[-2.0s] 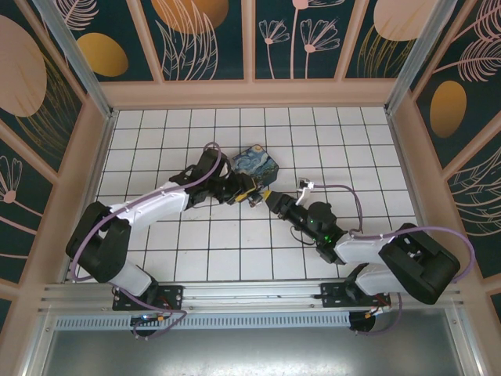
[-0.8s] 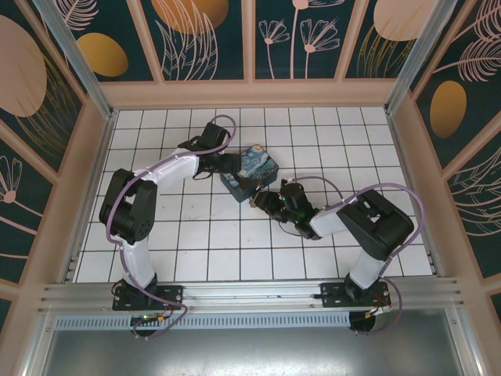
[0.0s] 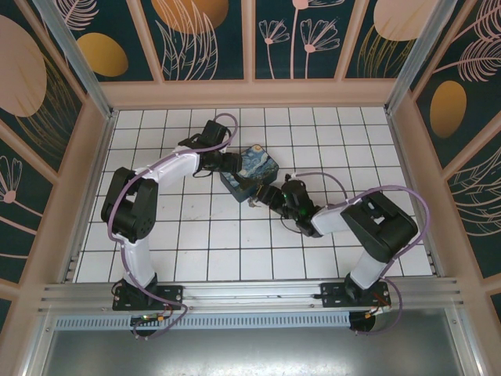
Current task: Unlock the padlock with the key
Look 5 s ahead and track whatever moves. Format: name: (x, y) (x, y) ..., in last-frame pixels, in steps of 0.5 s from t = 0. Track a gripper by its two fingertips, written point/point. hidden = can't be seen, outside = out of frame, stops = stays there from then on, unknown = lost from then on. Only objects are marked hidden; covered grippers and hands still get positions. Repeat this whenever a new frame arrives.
robot's left gripper: (220, 165)/(237, 166) (225, 177)/(243, 181) (218, 159)/(238, 159) (221, 161)/(240, 164) stops
robot's right gripper: (261, 192)/(270, 197) (280, 182)/(290, 187) (273, 189)/(281, 190) (261, 190)/(268, 188) (259, 187)/(262, 186) (264, 185)/(268, 184) (261, 188)/(265, 187) (261, 188)/(265, 188) (262, 186)/(266, 186) (262, 184)/(264, 184) (266, 176)/(266, 176)

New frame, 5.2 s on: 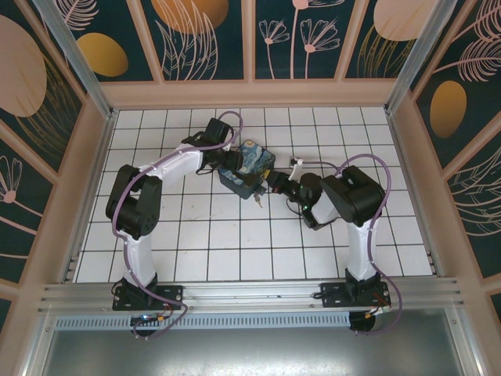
blue Starry Night tin box: (247, 169) (247, 169) (246, 167) (245, 165) (243, 164) (246, 166) (256, 175) (261, 178) (260, 177) (258, 176) (252, 175)
small black padlock: (260, 190) (260, 190) (259, 189) (259, 188) (258, 187) (261, 187) (277, 189) (282, 192) (282, 191) (280, 190) (273, 189)
silver keys on a ring: (258, 200) (258, 200) (257, 199) (257, 198) (256, 197) (260, 197) (276, 199) (282, 201) (282, 201) (281, 200) (273, 199)
robot's left gripper: (224, 161)/(238, 164) (219, 160)/(237, 164) (237, 168)/(261, 181) (226, 169)/(248, 183) (211, 141)/(238, 147) (224, 156)/(243, 160) (238, 175)/(255, 178) (235, 150)/(251, 153) (240, 166)/(250, 167) (238, 164)/(248, 164) (235, 164)/(244, 164)
robot's right gripper: (266, 171)/(267, 171) (272, 170)/(277, 171) (277, 162)/(282, 165) (286, 165)/(291, 168) (275, 160)/(281, 164) (266, 160)/(273, 166) (274, 160)/(281, 166) (279, 161)/(286, 166) (275, 163)/(282, 168) (272, 164)/(278, 168) (266, 167)/(271, 171)

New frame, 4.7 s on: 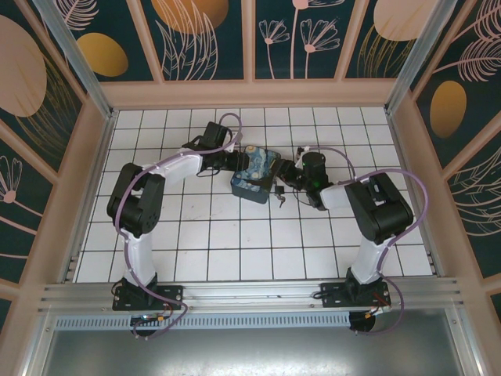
blue Starry Night tin box: (256, 175) (249, 175) (270, 190) (277, 191) (277, 190) (274, 190) (270, 190) (267, 190) stops
small black padlock: (279, 189) (268, 189) hidden (285, 176) (287, 173) (286, 176) (285, 180) (281, 181) (278, 183) (278, 181) (281, 174)
silver keys on a ring: (281, 200) (268, 199) hidden (296, 179) (297, 178) (293, 184) (289, 189) (284, 192) (279, 193) (278, 191) (284, 184)
robot's left gripper: (238, 164)/(247, 164) (234, 164)/(242, 164) (246, 185)/(255, 183) (240, 186)/(251, 184) (242, 162)/(259, 162) (244, 160)/(262, 160) (246, 157)/(262, 158) (246, 156)/(262, 157) (245, 157)/(260, 157) (240, 157)/(256, 155) (239, 158)/(254, 156)
robot's right gripper: (271, 165)/(276, 169) (264, 166)/(269, 169) (236, 152)/(241, 154) (254, 146)/(261, 149) (286, 157)/(295, 160) (285, 165)/(292, 166) (284, 174)/(289, 175) (282, 178)/(284, 178) (277, 181)/(279, 182) stops

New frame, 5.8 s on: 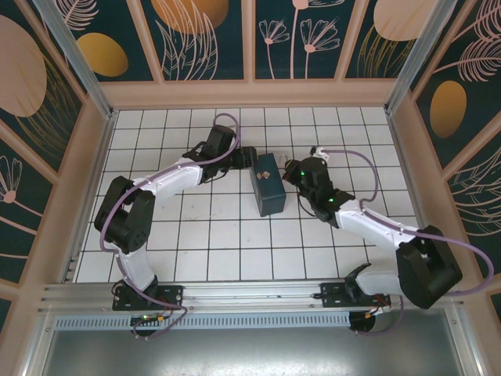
blue Starry Night tin box: (268, 185) (267, 185) (267, 184) (266, 184) (254, 182) (241, 180) (229, 178) (236, 182) stops
small black padlock: (287, 164) (304, 178) (322, 193) (340, 208) stops
silver keys on a ring: (293, 174) (306, 189) (320, 204) (333, 219) stops
robot's left gripper: (235, 158)/(252, 155) (230, 159)/(250, 156) (226, 161)/(247, 159) (241, 180)/(258, 175) (237, 171)/(254, 165) (228, 164)/(244, 157) (221, 156)/(238, 150) (223, 150)/(241, 144) (163, 141)/(189, 134) (135, 182)/(163, 177) (135, 174)/(163, 170)
robot's right gripper: (292, 164)/(292, 164) (336, 198)/(337, 198) (334, 189)/(341, 195) (285, 183)/(286, 183) (258, 183)/(258, 183) (234, 191)/(235, 192) (252, 184)/(259, 186) (273, 184)/(283, 186) (340, 157)/(365, 168) (361, 181)/(385, 193) (340, 169)/(366, 174)

